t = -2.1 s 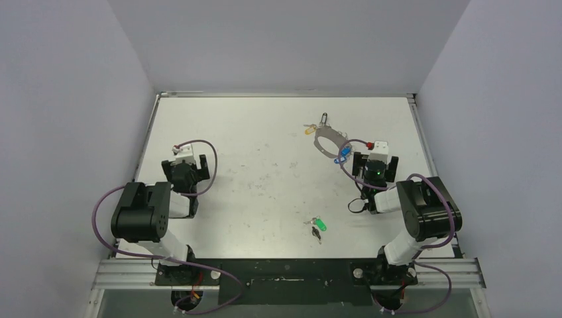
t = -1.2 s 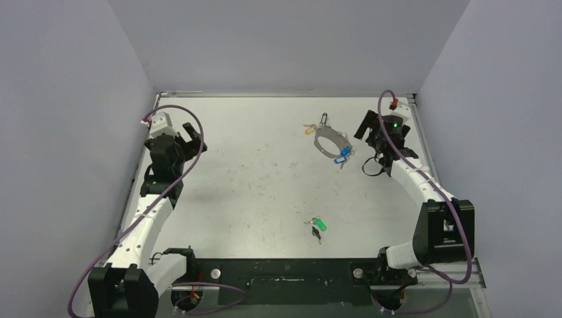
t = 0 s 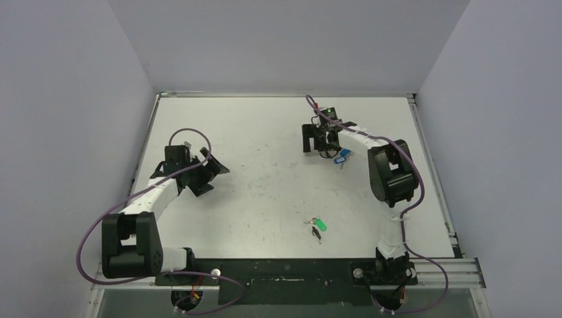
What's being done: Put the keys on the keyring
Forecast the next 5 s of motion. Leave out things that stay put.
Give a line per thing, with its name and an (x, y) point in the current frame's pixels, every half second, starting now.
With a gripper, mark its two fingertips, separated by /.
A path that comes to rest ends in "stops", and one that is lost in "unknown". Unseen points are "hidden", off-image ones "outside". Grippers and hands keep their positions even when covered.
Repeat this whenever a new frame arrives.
large metal keyring with tagged keys: (330, 142) (289, 167) (264, 182) (264, 182) (265, 181) (265, 180) (266, 179) (267, 179) (268, 180) (266, 184) (258, 190)
robot's left gripper: (212, 187)/(228, 170) (212, 180)/(228, 165) (234, 188)/(250, 177) (234, 196)/(251, 188) (244, 185)/(255, 179) (241, 187)/(253, 183) (256, 190)/(269, 189) (263, 190)/(276, 188) (267, 191)/(280, 188) (263, 202)/(275, 198) (241, 202)/(254, 197)
robot's right gripper: (303, 152)/(325, 150) (254, 182)/(273, 175) (280, 167)/(300, 164) (282, 182)/(299, 179) (274, 191)/(282, 188) (283, 186)/(297, 183) (287, 185)/(301, 182) (290, 185)/(304, 181) (290, 185)/(306, 181) (291, 185)/(305, 182) (270, 196)/(280, 192)

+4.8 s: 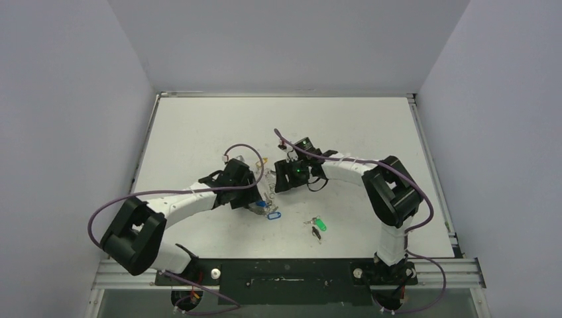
robot's left gripper: (247, 203)/(260, 199) (245, 198)/(257, 195) (264, 191)/(271, 189) (267, 189)/(274, 187) (270, 191)/(274, 190) (267, 194)/(273, 193) (252, 181)/(260, 180) (245, 187)/(253, 186) stops
robot's right gripper: (276, 192)/(287, 188) (274, 195)/(285, 192) (291, 188)/(303, 187) (291, 189)/(303, 188) (291, 188)/(303, 187) (291, 189)/(303, 187) (285, 198)/(299, 189) (275, 195)/(281, 192) (276, 194)/(279, 193) (274, 198)/(275, 198) (275, 199)/(276, 199)

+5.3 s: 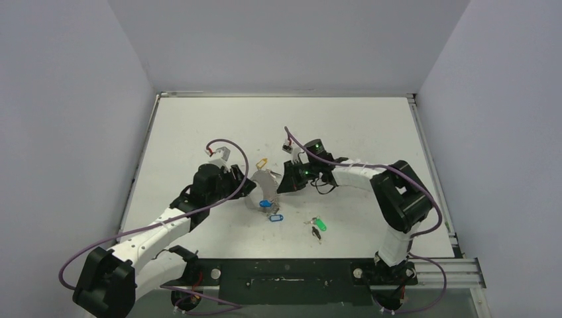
large metal keyring with tagged keys: (264, 189) (270, 186) (274, 191) (273, 194) (273, 197) (276, 204) (278, 207) stops
robot's left gripper: (247, 185)/(255, 184) (258, 175)/(264, 176) (266, 172)/(271, 174) (267, 179)/(272, 181) (262, 183)/(267, 191) (263, 187)/(267, 198) (273, 192)/(275, 200) (278, 194)/(279, 199) (273, 190)/(275, 195) (275, 196)/(277, 201) (279, 198)/(279, 201)
robot's right gripper: (277, 192)/(278, 191) (279, 179)/(280, 178) (275, 176)/(276, 175) (272, 181)/(273, 180) (274, 186)/(274, 184) (275, 193)/(275, 191) (277, 197)/(276, 195) stops

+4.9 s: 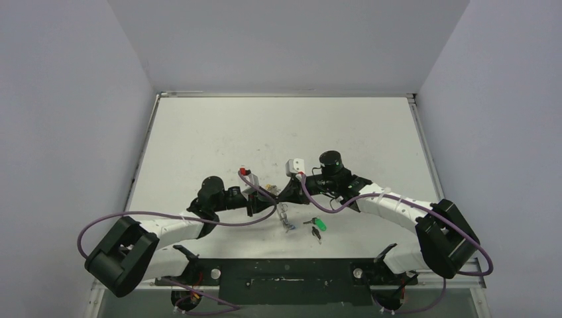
large metal keyring with tagged keys: (281, 208) (278, 207) (274, 207) (269, 210) (262, 214) (264, 215) (264, 216) (264, 216) (263, 216) (264, 216) (268, 213)
robot's left gripper: (278, 197)/(279, 201) (279, 199)/(279, 200) (272, 198)/(272, 200) (265, 200)/(265, 201) (261, 204)/(261, 206) (262, 205)/(262, 207) (263, 206)/(263, 207) (263, 205)/(262, 206) (262, 204)/(262, 206) (262, 203)/(262, 206) (257, 198)/(260, 206)
robot's right gripper: (277, 199)/(277, 198) (277, 200)/(277, 192) (282, 189)/(291, 160) (289, 167)/(308, 146) (283, 202)/(290, 174) (271, 209)/(272, 193) (267, 205)/(267, 195) (264, 205)/(263, 201) (263, 206)/(262, 202) (263, 204)/(263, 202) (271, 203)/(271, 201)

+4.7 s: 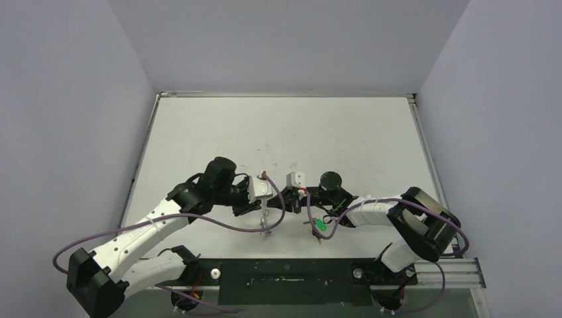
large metal keyring with tagged keys: (265, 215) (270, 211) (267, 213) (269, 212) (272, 210) (274, 208) (271, 209) (267, 207) (272, 210) (275, 211) (277, 212)
robot's left gripper: (260, 201)/(261, 207) (262, 198)/(265, 205) (269, 195)/(271, 201) (263, 196)/(266, 203) (272, 201)/(274, 209) (268, 194)/(271, 200) (271, 198)/(271, 200) (267, 199)/(268, 200) (269, 197)/(269, 199) (270, 201)/(271, 203) (271, 202)/(271, 203)
robot's right gripper: (267, 204)/(267, 202) (271, 203)/(271, 201) (271, 202)/(271, 200) (271, 201)/(271, 199) (271, 200)/(271, 198) (272, 200)/(272, 198) (272, 200)/(272, 198) (273, 207)/(274, 189) (277, 205)/(278, 193) (277, 203)/(277, 192) (274, 201)/(274, 194)

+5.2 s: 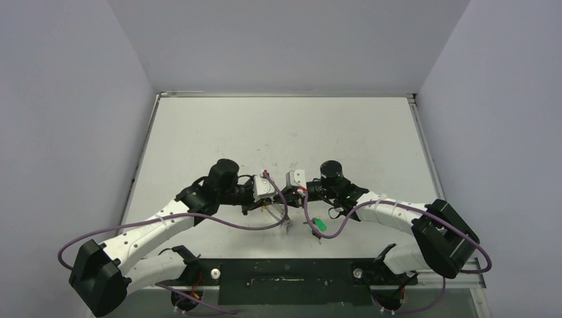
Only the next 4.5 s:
robot's left gripper: (271, 201)/(271, 203) (270, 196)/(271, 203) (266, 194)/(269, 202) (267, 189)/(270, 194) (270, 189)/(274, 196) (272, 190)/(273, 193) (271, 191)/(272, 192) (270, 190)/(271, 192) (274, 200)/(275, 202) (276, 206)/(276, 208)
robot's right gripper: (273, 201)/(273, 198) (274, 198)/(274, 196) (273, 192)/(274, 190) (272, 191)/(272, 189) (272, 191)/(272, 189) (272, 191)/(272, 189) (272, 191)/(272, 188) (276, 193)/(279, 177) (283, 204)/(283, 188) (280, 211)/(279, 199)

